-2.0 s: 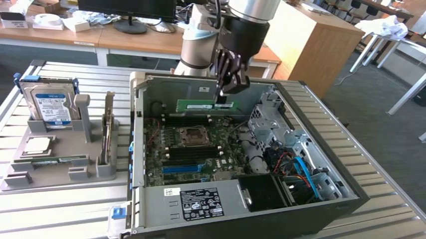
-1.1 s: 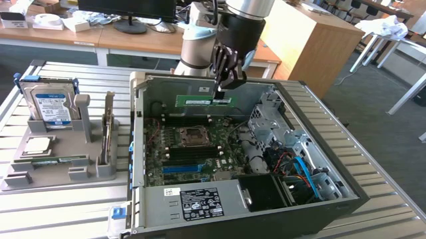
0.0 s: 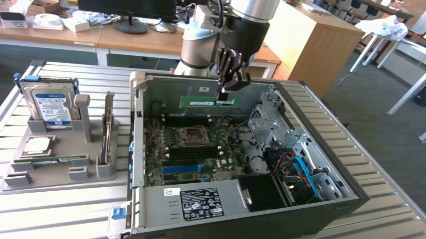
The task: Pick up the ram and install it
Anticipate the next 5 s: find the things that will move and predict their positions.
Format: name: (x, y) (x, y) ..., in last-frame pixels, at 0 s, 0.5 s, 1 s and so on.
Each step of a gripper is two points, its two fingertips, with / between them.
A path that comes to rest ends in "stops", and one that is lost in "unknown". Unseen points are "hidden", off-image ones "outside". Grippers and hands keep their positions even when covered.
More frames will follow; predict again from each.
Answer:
green RAM stick: (210, 103) (210, 104) (209, 107) (208, 110) (207, 112) (206, 113) (206, 116) (205, 118) stops
gripper: (221, 99)/(221, 99) (220, 100)/(220, 100) (219, 103)/(220, 103) (218, 106)/(219, 106) (218, 108)/(218, 108) (217, 109)/(218, 110) (217, 112)/(217, 112) (216, 114)/(216, 115) stops

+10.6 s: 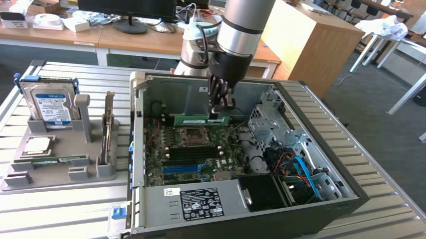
green RAM stick: (201, 121) (201, 122) (200, 124) (200, 125) (200, 127) (200, 128) stops
gripper: (212, 118)/(212, 118) (211, 119)/(211, 120) (211, 121)/(211, 122) (210, 123)/(210, 123) (210, 124)/(210, 125) (209, 125)/(209, 126) (209, 125)/(209, 126) (210, 126)/(210, 126) stops

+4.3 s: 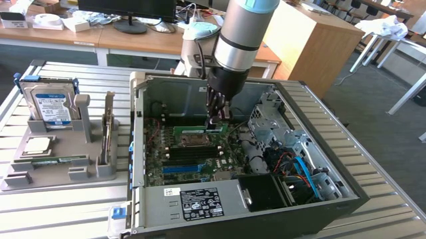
green RAM stick: (200, 130) (200, 131) (200, 132) (200, 133) (200, 134) (200, 134) (200, 135) (200, 136) stops

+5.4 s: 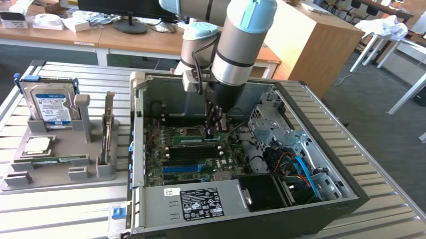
green RAM stick: (199, 139) (199, 140) (199, 140) (199, 141) (199, 142) (199, 144) (199, 145) stops

